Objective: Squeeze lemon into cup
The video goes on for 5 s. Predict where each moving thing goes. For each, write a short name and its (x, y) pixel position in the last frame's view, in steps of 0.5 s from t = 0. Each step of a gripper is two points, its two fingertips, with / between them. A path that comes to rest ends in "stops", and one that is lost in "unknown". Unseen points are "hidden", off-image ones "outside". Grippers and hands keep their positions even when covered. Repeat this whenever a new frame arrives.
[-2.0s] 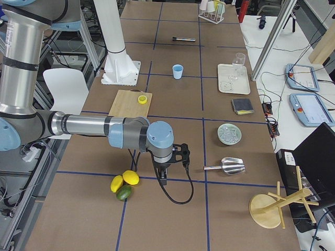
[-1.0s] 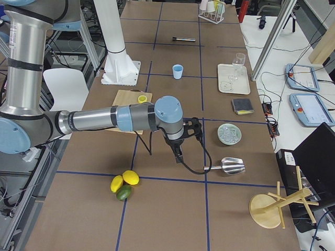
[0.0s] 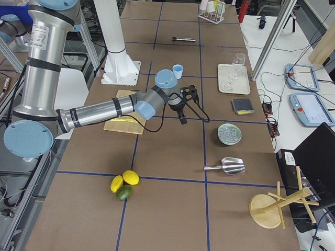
robot's right gripper: (180, 107)/(184, 121) (167, 96)/(169, 108) (154, 94)/(154, 105) (147, 91)/(147, 101) (146, 94)/(146, 103) (145, 95)/(145, 104) stops

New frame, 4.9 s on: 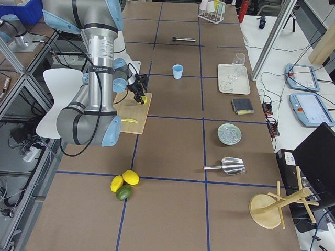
yellow lemon half: (143, 99) (144, 94) (146, 90) (153, 82) (165, 72) (176, 61) stops
robot's right gripper: (144, 97)/(143, 104) (144, 93)/(144, 99) (146, 88)/(145, 94) (152, 80)/(151, 86) (166, 67)/(165, 73) (176, 60)/(175, 65) (177, 61)/(176, 66) stops

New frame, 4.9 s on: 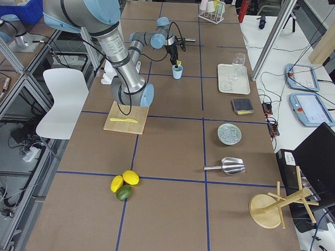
robot's left gripper: outside outside outside outside outside (196, 6)/(193, 10) (193, 19)/(191, 23) (192, 30)/(191, 34) (192, 35)/(191, 39) (190, 38)/(189, 42) (188, 40)/(187, 43)
robot's right gripper: (177, 64)/(176, 68) (177, 61)/(176, 68) (180, 58)/(179, 66) (194, 67)/(196, 75) (206, 92)/(211, 103) (194, 136)/(199, 151) (187, 148)/(190, 165) (186, 150)/(189, 167) (184, 151)/(187, 168) stops

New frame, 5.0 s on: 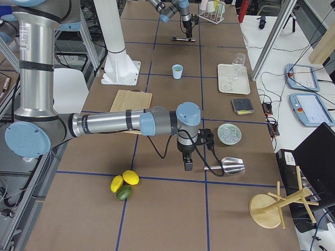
metal muddler with black tip: (184, 39) (184, 39) (184, 39) (185, 39) (189, 36) (193, 34) (191, 34) (186, 39) (184, 46) (181, 53) (179, 58)
robot's left gripper: (188, 40)/(187, 43) (188, 40)/(186, 44) (187, 41)/(186, 45) (187, 42)/(186, 44) (192, 40)/(191, 41) (199, 36)/(198, 38) (194, 32)/(191, 32) (186, 38)/(183, 38) (181, 48)/(178, 48) (181, 52)/(178, 53) (181, 56)/(178, 57)

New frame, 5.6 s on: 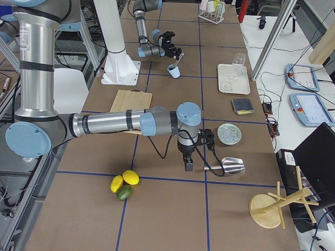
metal muddler with black tip: (177, 62) (180, 53) (185, 49) (190, 46) (193, 38) (194, 30) (191, 31) (189, 33) (187, 35) stops
robot's left gripper: (179, 60)/(176, 61) (182, 51)/(179, 52) (189, 43)/(186, 44) (193, 45)/(191, 46) (198, 39)/(196, 41) (197, 30)/(195, 33) (192, 30)/(192, 32) (192, 34)/(192, 36) (190, 37)/(190, 39) (189, 36)/(189, 39) (190, 33)/(188, 39)

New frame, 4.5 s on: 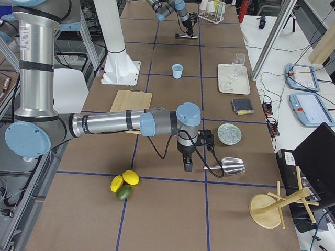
robot's left gripper: (189, 36)/(189, 39) (189, 33)/(188, 39) (197, 13)/(193, 19) outside outside stops
robot's right gripper: (184, 152)/(187, 169) (184, 152)/(187, 169) (185, 152)/(187, 169) (184, 152)/(187, 169) (184, 152)/(187, 170) (180, 154)/(182, 171) (166, 155)/(167, 172) (170, 160)/(172, 178) (173, 161)/(176, 179) stops

